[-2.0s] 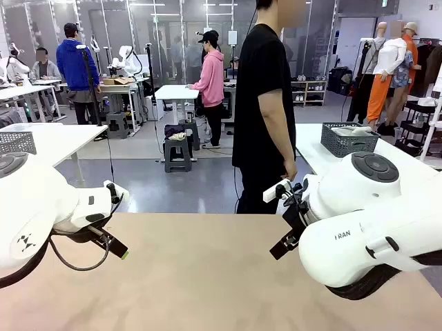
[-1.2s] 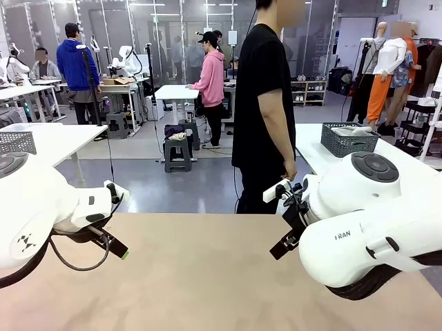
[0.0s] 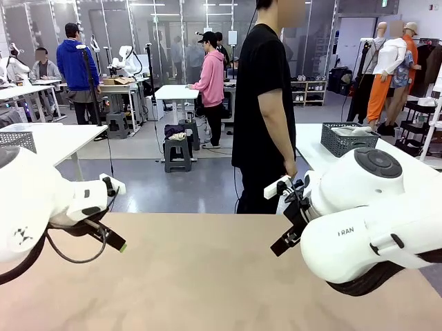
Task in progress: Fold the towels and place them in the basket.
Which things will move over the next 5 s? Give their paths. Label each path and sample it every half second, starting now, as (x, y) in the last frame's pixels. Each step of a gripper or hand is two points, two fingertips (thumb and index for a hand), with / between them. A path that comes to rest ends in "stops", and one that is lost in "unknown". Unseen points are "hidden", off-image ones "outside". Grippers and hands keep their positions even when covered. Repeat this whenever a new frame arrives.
gray perforated basket: (349, 140) (349, 140) (349, 140) (349, 140) (349, 140) (349, 140) (349, 140) (349, 140) (349, 140) (349, 140) (338, 133)
off-white towel: (352, 132) hidden (352, 132) (352, 132) (352, 132) (352, 132) (352, 132) (352, 132) (352, 132) (352, 132) (340, 123)
hand on the left: (282, 177)/(289, 181) (281, 177)/(289, 181) (281, 176)/(288, 180) (278, 174)/(285, 178) (274, 170)/(281, 174) (277, 163)/(283, 167) (304, 150)/(300, 156) (325, 145)/(320, 152) (341, 141)/(338, 148) (357, 137)/(355, 145) (350, 127)/(348, 135)
robot's left gripper: (122, 249)/(100, 235) (97, 204)/(79, 190) (45, 150)/(28, 139) outside outside outside outside outside outside outside outside
robot's right gripper: (300, 235)/(276, 253) (315, 196)/(292, 214) (378, 126)/(352, 142) (431, 108)/(407, 123) outside/(424, 118) outside/(425, 119) outside/(432, 104) outside/(441, 90) outside outside outside

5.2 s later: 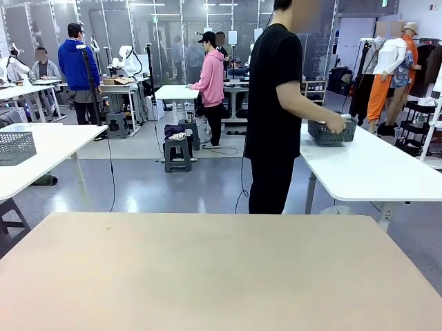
gray perforated basket: (332, 129) (342, 102) (345, 91) (345, 90) (342, 101) (345, 134) (368, 154) (390, 162) (406, 165) stops
green towel with loop: hidden hidden (338, 100) (325, 122) (325, 125) stops
gray towel: hidden hidden (329, 118) (327, 132) stops
off-white towel: (334, 119) (329, 109) (318, 130) (317, 131) (317, 131) (317, 131) hidden hidden (317, 131) stops
blue-gray towel: hidden hidden (331, 111) (323, 124) stops
hand on the left: (345, 122)/(343, 130) (347, 96)/(348, 104) (350, 86)/(355, 90) (350, 84)/(355, 88) (347, 95)/(351, 100) (356, 121)/(360, 128) (362, 142)/(368, 151) (307, 163)/(314, 171) (255, 183)/(262, 188) (276, 193)/(283, 196) (284, 200)/(292, 201)
hand on the right: outside outside (322, 87)/(326, 89) (323, 86)/(327, 88) (325, 89)/(330, 91) outside (349, 132)/(355, 134) (353, 141)/(362, 139) (352, 147)/(362, 141) (324, 133)/(332, 130) (305, 118)/(310, 117)

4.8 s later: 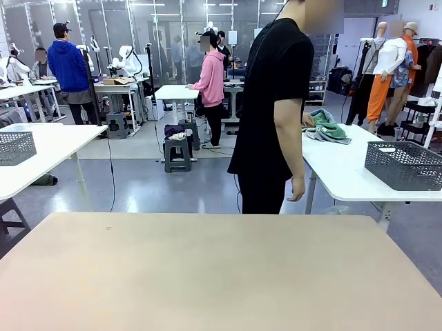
green towel with loop: (325, 126) (325, 126) (325, 124) (326, 115) (317, 123) (312, 130) (295, 140) (256, 156) (219, 159) (214, 193) (206, 273)
hand on the left: (288, 199)/(296, 201) (280, 193)/(288, 194) (282, 168)/(289, 170) (305, 117)/(307, 122) (314, 99)/(317, 104) (314, 110)/(316, 115) (288, 121)/(288, 126) (225, 135)/(224, 142) (171, 117)/(172, 128) (148, 124)/(148, 135) (156, 209)/(155, 220)
hand on the right: (307, 124)/(314, 123) (305, 116)/(310, 115) (309, 114)/(314, 112) (314, 94)/(320, 91) (307, 96)/(312, 95) (303, 102)/(309, 99) (305, 104)/(310, 105) (289, 115)/(290, 124) (267, 113)/(258, 124) (282, 123)/(274, 132) (263, 207)/(259, 218)

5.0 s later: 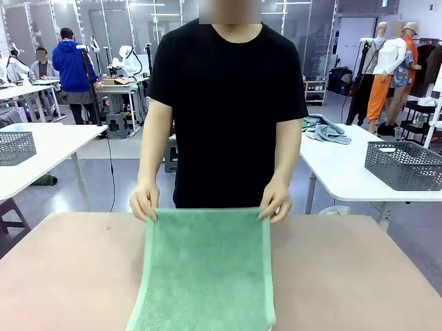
hand on the left: (156, 209)/(155, 220) (162, 227)/(161, 238) (162, 224)/(161, 235) (182, 210)/(181, 219) (216, 204)/(214, 212) (228, 204)/(226, 210) (259, 191)/(265, 194) (287, 185)/(296, 187) outside outside outside
hand on the right: (263, 207)/(259, 218) (254, 226)/(253, 237) (253, 224)/(253, 237) (267, 197)/(278, 205) (269, 165)/(275, 169) (278, 148)/(284, 152) (300, 136)/(308, 136) outside outside outside outside
robot's left gripper: outside outside outside outside outside outside (37, 110)/(53, 99) (58, 180)/(74, 165) (65, 207)/(80, 186) (68, 209)/(83, 188) (92, 255)/(108, 229)
robot's right gripper: outside outside outside outside outside (432, 85)/(427, 100) (329, 136)/(328, 153) (303, 206)/(307, 227) (292, 222)/(297, 244) (292, 223)/(297, 246) (289, 246)/(295, 272)

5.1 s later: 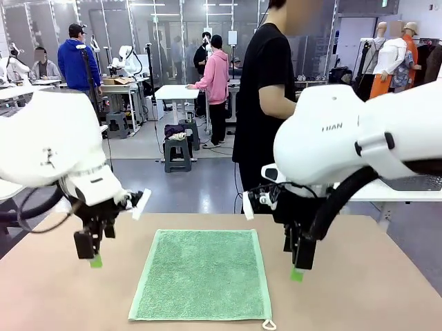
gray towel: hidden (318, 128) (316, 136) (319, 143) (325, 146) (332, 150) (327, 149) (326, 145) (327, 148) stops
hand on the left: outside (324, 111)/(326, 117) (325, 131)/(323, 138) (324, 140)/(320, 147) (324, 143)/(321, 151) (325, 146)/(321, 154) (326, 145)/(321, 151) (343, 138)/(340, 145) (352, 142)/(348, 149) (354, 150)/(350, 156) (343, 154)/(343, 160)
robot's left gripper: (96, 264)/(111, 237) (118, 290)/(130, 261) (126, 306)/(136, 274) (127, 311)/(137, 279) (128, 312)/(138, 279) (127, 319)/(137, 286) outside/(139, 296) outside/(141, 300) outside/(141, 301) outside/(140, 308) (135, 326)/(138, 317)
robot's right gripper: (289, 252)/(295, 279) (285, 282)/(287, 314) (274, 296)/(274, 330) (272, 298)/outside (272, 298)/outside (270, 304)/outside (268, 307)/outside (268, 308)/outside (269, 309)/outside (269, 312)/outside (269, 321)/outside

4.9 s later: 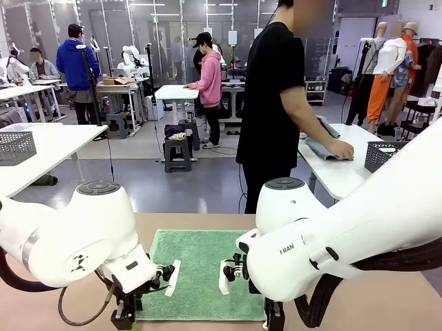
green towel with loop: (204, 274) (204, 275) (204, 276) (204, 276) (204, 276) (203, 268) (203, 260) (203, 259) (202, 258) (201, 255) (201, 254)
gray towel: (328, 149) (328, 145) (329, 140) (330, 143) (330, 150) (331, 150) (331, 150) (331, 150) hidden hidden (352, 177)
hand on the left: (350, 152)/(351, 159) (314, 163)/(315, 169) (291, 174)/(298, 177) outside outside outside (339, 146)/(340, 152) (333, 150)/(333, 157) outside outside (354, 174)/(353, 180)
hand on the right: outside (315, 132)/(323, 130) (319, 124)/(331, 124) (329, 132)/(338, 135) (334, 150)/(339, 153) outside outside outside outside outside outside
robot's left gripper: (134, 328)/(138, 315) (136, 321)/(137, 320) (136, 320)/(137, 319) (136, 320)/(137, 319) (136, 319)/(137, 317) (132, 290)/(133, 289) (136, 269)/(136, 267) (136, 267)/(137, 266) (136, 267)/(137, 265) (138, 248)/(138, 246) (144, 232)/(145, 231)
robot's right gripper: (269, 320)/outside (269, 324)/(269, 328) (268, 323)/(268, 327) (268, 323)/(269, 327) (268, 322)/(268, 326) (262, 288)/(263, 292) (261, 267)/(261, 270) (263, 267)/(263, 270) (263, 266)/(263, 269) (265, 250)/(265, 253) (264, 243)/(264, 245)

